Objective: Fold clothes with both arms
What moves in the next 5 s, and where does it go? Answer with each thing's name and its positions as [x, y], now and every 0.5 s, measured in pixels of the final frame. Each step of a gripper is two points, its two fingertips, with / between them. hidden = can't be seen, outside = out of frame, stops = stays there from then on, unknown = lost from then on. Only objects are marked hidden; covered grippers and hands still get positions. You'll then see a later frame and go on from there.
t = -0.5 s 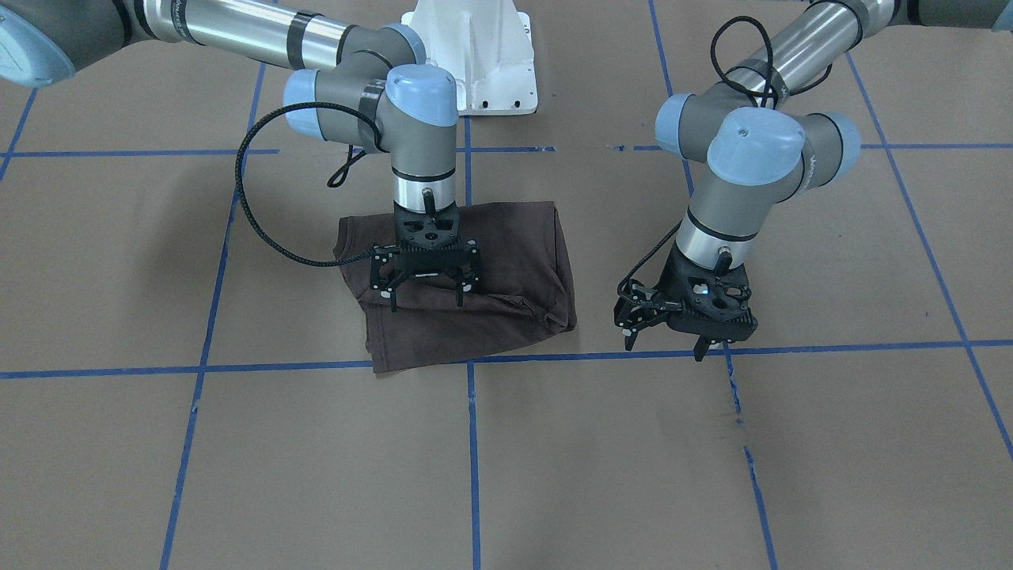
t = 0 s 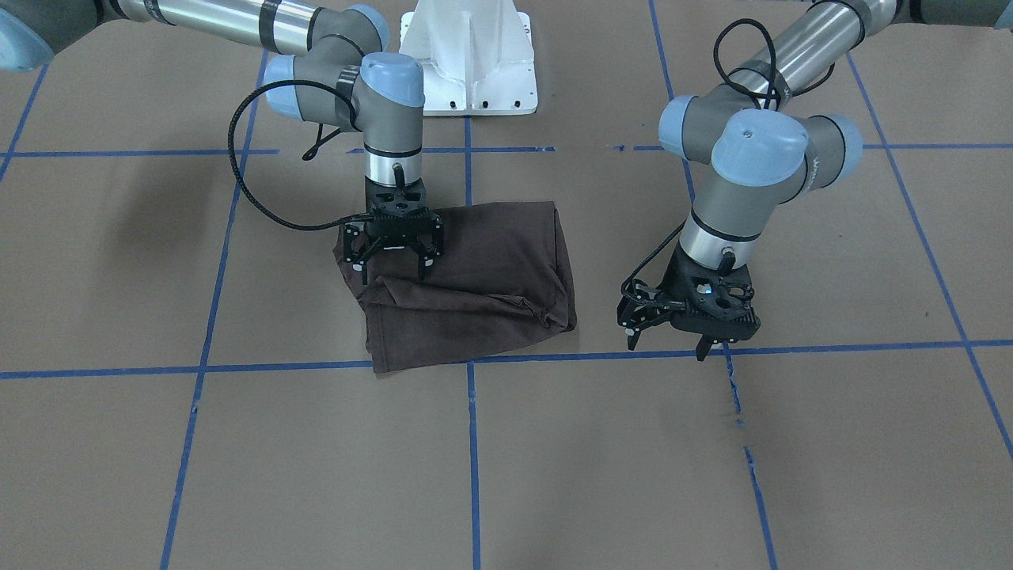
robot's left gripper: [696, 358]/[633, 347] [697, 357]/[635, 347] [697, 357]/[635, 347] [695, 356]/[633, 346] [695, 356]/[632, 346] [648, 336]/[589, 331] [598, 312]/[542, 311] [612, 319]/[558, 321] [659, 340]/[603, 341] [675, 341]/[613, 335] [743, 279]/[674, 267]
robot's right gripper: [423, 277]/[368, 282] [404, 284]/[374, 287] [384, 296]/[384, 296] [376, 333]/[375, 333] [385, 355]/[360, 355] [394, 344]/[328, 349] [355, 338]/[285, 347] [348, 336]/[278, 346] [343, 337]/[273, 346] [333, 334]/[263, 343] [205, 299]/[127, 315]

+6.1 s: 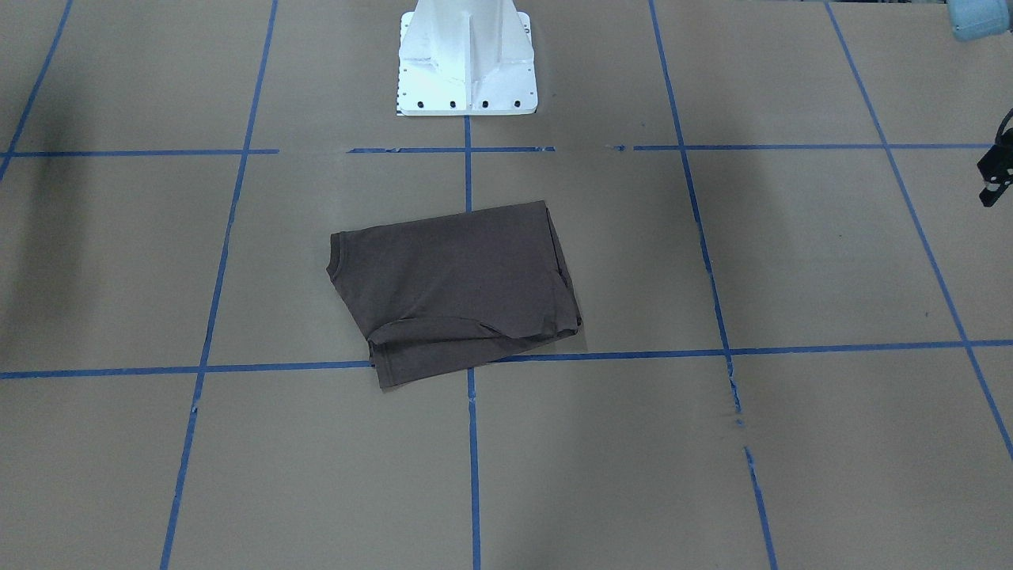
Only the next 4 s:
robot's left gripper: outside/[984, 205] outside/[1001, 166] outside/[997, 149] stops

